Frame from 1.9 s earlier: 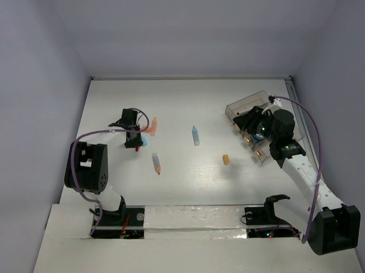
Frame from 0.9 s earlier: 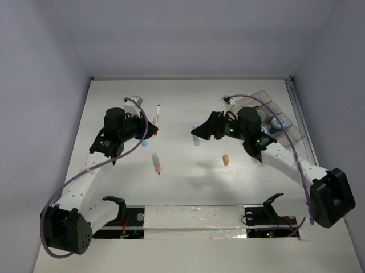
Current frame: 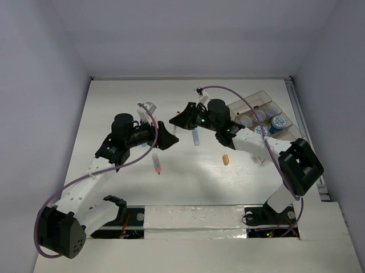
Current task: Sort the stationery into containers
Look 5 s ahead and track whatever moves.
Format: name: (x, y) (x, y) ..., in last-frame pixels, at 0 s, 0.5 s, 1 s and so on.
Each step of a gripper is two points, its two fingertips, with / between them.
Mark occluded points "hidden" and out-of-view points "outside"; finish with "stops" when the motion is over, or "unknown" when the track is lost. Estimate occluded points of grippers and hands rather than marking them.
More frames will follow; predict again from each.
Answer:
red-capped white marker: (176, 125) (220, 97) (246, 104) stops
robot's left gripper: (166, 133)/(178, 139) (156, 127)/(172, 134) (157, 131)/(174, 138) (156, 132)/(173, 138) (148, 130)/(167, 134) (123, 124)/(144, 122) stops
robot's right gripper: (170, 121)/(171, 121) (217, 89)/(219, 90) (251, 97)/(252, 98) (248, 95)/(255, 103) (237, 86)/(247, 92) (168, 122)/(176, 119) (151, 143)/(161, 136) (150, 124)/(159, 120) (153, 123)/(161, 121) (161, 126)/(169, 124) (168, 129)/(175, 128)

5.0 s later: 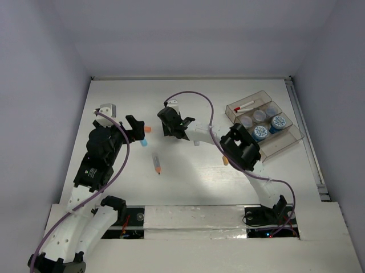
orange highlighter: hidden hidden (185, 121) (188, 127) (189, 126) (190, 126) (185, 128) (184, 134) stops
robot's left gripper: (121, 124)/(143, 122) (134, 126)/(154, 126) (171, 144)/(184, 144) (184, 137)/(191, 137) (190, 133)/(195, 133) (194, 134)/(196, 134) (187, 136)/(189, 137) (186, 143)/(187, 144) stops
robot's right gripper: (168, 129)/(175, 128) (178, 128)/(182, 127) (182, 119)/(186, 119) (185, 124)/(188, 124) (185, 125)/(189, 125) (188, 128)/(192, 128) (204, 138)/(212, 137) (217, 170)/(225, 172) (214, 164)/(222, 167) (221, 157)/(232, 162) (221, 157)/(234, 162)

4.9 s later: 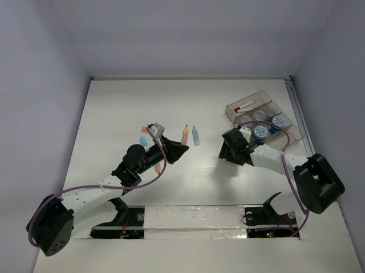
orange highlighter: (185, 136) (184, 136) (184, 136) (184, 136) (184, 136) (184, 136) (183, 136) (185, 136) (189, 133) stops
yellow-orange cap: (226, 158) hidden hidden hidden (226, 151) (227, 151) (229, 152) (219, 139) (205, 117) (196, 110) (192, 112)
robot's left gripper: (186, 144)/(188, 146) (186, 145)/(188, 146) (186, 144)/(187, 146) (186, 144)/(187, 146) (186, 144)/(187, 145) (185, 144)/(187, 145) (185, 143)/(187, 145) (187, 145)/(188, 146) (193, 146)/(194, 148) (196, 140)/(196, 141) (193, 141)/(194, 142)
robot's right gripper: (222, 156)/(233, 160) (215, 163)/(227, 167) (213, 157)/(225, 160) (219, 154)/(233, 157) (221, 151)/(230, 152) (224, 151)/(230, 151) (228, 151)/(232, 151) (213, 136)/(216, 136) (197, 109)/(199, 108) (193, 108)/(192, 106) (190, 110)/(189, 108)

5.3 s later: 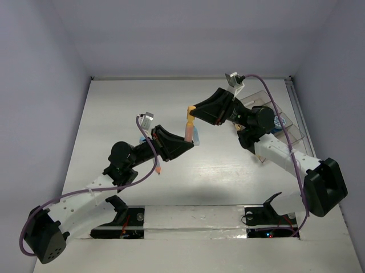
orange highlighter: (189, 132) (188, 132) (188, 133) (188, 130) (188, 129) (188, 133) (187, 138) (187, 142) (190, 142) (199, 132) (207, 122)
yellow-orange cap: (191, 113) (191, 112) (190, 112) (189, 114) (188, 115) (189, 119) (189, 125) (189, 129) (192, 129) (202, 120) (212, 111)
robot's left gripper: (193, 141)/(193, 143) (192, 142)/(192, 144) (192, 143)/(192, 144) (192, 141)/(192, 142) (192, 138)/(193, 140) (192, 142)/(193, 144) (192, 148)/(192, 149) (191, 152)/(192, 153) (191, 153)/(192, 154) (191, 146)/(191, 147) (184, 137)/(187, 142)
robot's right gripper: (190, 111)/(188, 109) (190, 110)/(189, 108) (189, 110)/(187, 108) (189, 111)/(187, 109) (187, 115)/(185, 113) (187, 120)/(186, 118) (185, 128)/(185, 126) (185, 133)/(184, 132) (188, 135)/(188, 134) (192, 132)/(192, 131) (190, 122)/(190, 121)

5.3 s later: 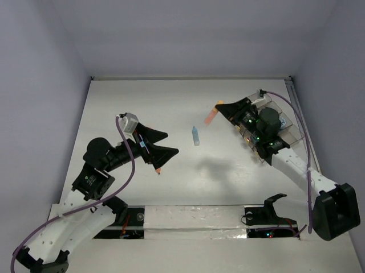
orange highlighter: (212, 115) (249, 132) (278, 146) (271, 149) (266, 146) stops
yellow-orange cap: (218, 106) hidden hidden (279, 146) (273, 142) hidden (273, 142) stops
blue cap: (144, 141) (144, 141) (144, 141) (144, 141) (144, 141) hidden (143, 141) (142, 141) (166, 145) (197, 164) (198, 162)
robot's left gripper: (168, 134)/(179, 148) (154, 137)/(170, 151) (150, 137)/(167, 150) (149, 136)/(167, 148) (141, 132)/(161, 139) (122, 127)/(144, 127) (113, 127)/(135, 123) stops
robot's right gripper: (216, 106)/(217, 107) (276, 124)/(278, 127) (286, 138)/(288, 141) (283, 133)/(293, 144) (246, 117)/(259, 122) (179, 133)/(188, 130) (138, 144)/(147, 137) (143, 144)/(144, 142) (166, 144)/(166, 144) (199, 164)/(200, 163) (191, 164)/(201, 157)

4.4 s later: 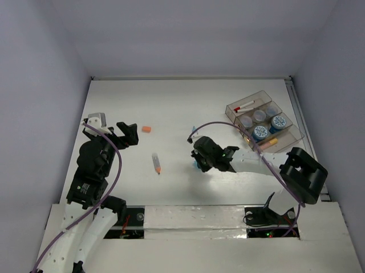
blue highlighter: (196, 136) (196, 136) (196, 136) (196, 136) (196, 136) (196, 136) (195, 134) (186, 129) (168, 122) (159, 126) (158, 126)
robot's left gripper: (113, 127)/(135, 124) (113, 127)/(136, 124) (114, 127)/(136, 124) (114, 127)/(136, 124) (114, 127)/(137, 124) (118, 125)/(140, 123) (141, 126)/(160, 131) (152, 130)/(164, 134) (155, 132)/(165, 134) (158, 132)/(163, 134) (159, 132)/(161, 133)
robot's right gripper: (199, 165)/(200, 164) (193, 163)/(204, 156) (185, 175)/(195, 170) (193, 165)/(204, 162) (193, 157)/(206, 153) (190, 136)/(201, 133) (193, 132)/(197, 131) (183, 123)/(187, 122) (163, 117)/(166, 116) (154, 123)/(158, 122) (153, 122)/(157, 121)

